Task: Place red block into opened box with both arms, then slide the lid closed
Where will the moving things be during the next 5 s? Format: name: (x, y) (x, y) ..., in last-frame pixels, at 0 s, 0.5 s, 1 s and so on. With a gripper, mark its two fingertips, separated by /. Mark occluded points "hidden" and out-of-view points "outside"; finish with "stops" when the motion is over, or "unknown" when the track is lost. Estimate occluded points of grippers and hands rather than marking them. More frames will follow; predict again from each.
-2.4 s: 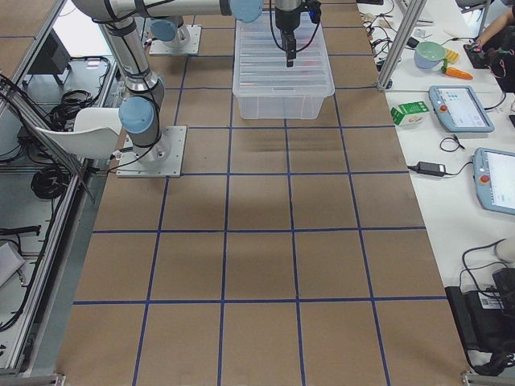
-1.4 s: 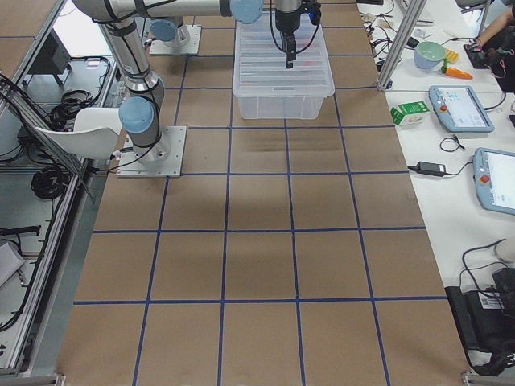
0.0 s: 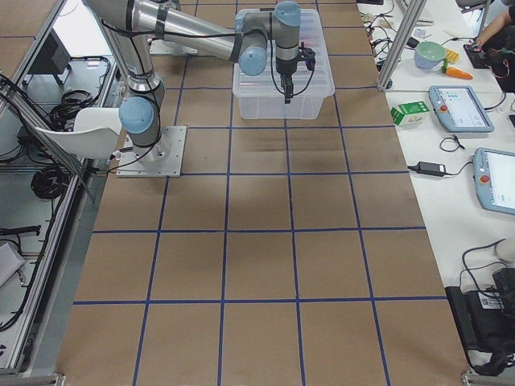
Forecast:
clear ribbed plastic lid: (281, 50) (281, 51) (281, 52) (281, 54) (281, 60) (282, 66) (282, 72) (282, 78) (282, 83) stops
robot's left gripper: outside outside outside outside (287, 4)/(289, 11) (287, 16)/(289, 22) (285, 21)/(287, 28) (284, 25)/(285, 28) (289, 16)/(290, 19) outside outside
robot's right gripper: (284, 87)/(288, 102) (284, 89)/(288, 104) (286, 93)/(290, 109) (286, 98)/(291, 114) (285, 105)/(290, 122) (285, 114)/(292, 130) (285, 123)/(292, 140) (285, 131)/(291, 149) (284, 134)/(290, 153) stops

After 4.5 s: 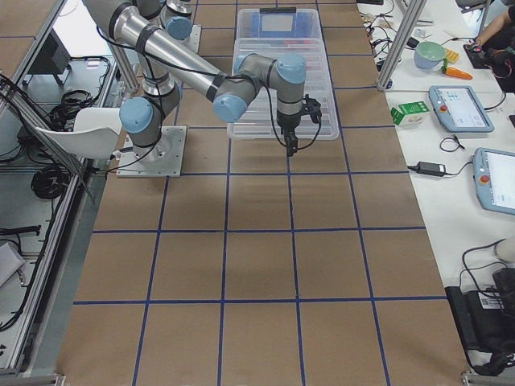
robot's left gripper: outside outside (292, 0)/(293, 4) (286, 18)/(287, 21) (283, 30)/(284, 34) (282, 39)/(282, 43) (281, 46)/(282, 49) (281, 48)/(281, 53) (286, 34)/(287, 43) (293, 6)/(294, 16) outside
robot's right gripper: (285, 137)/(290, 155) (285, 137)/(290, 156) (279, 120)/(284, 139) (279, 93)/(282, 113) (284, 74)/(285, 93) (290, 57)/(291, 73) (290, 55)/(291, 72) (291, 55)/(291, 72) (292, 58)/(292, 75) (291, 76)/(295, 95) (281, 112)/(286, 134)

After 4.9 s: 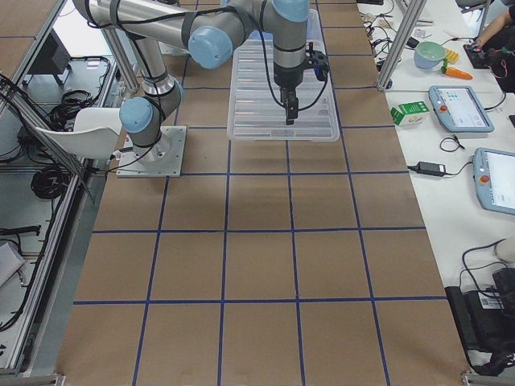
clear ribbed plastic lid: (282, 87) (282, 87) (282, 86) (282, 85) (282, 78) (282, 68) (282, 59) (281, 53) stops
robot's right gripper: (285, 104)/(290, 125) (273, 133)/(276, 155) (272, 148)/(275, 168) (273, 145)/(276, 166) (278, 136)/(279, 156) (281, 123)/(281, 143) (282, 109)/(283, 127) (282, 99)/(284, 117) (282, 95)/(284, 112) (288, 92)/(290, 108) (283, 68)/(285, 85)

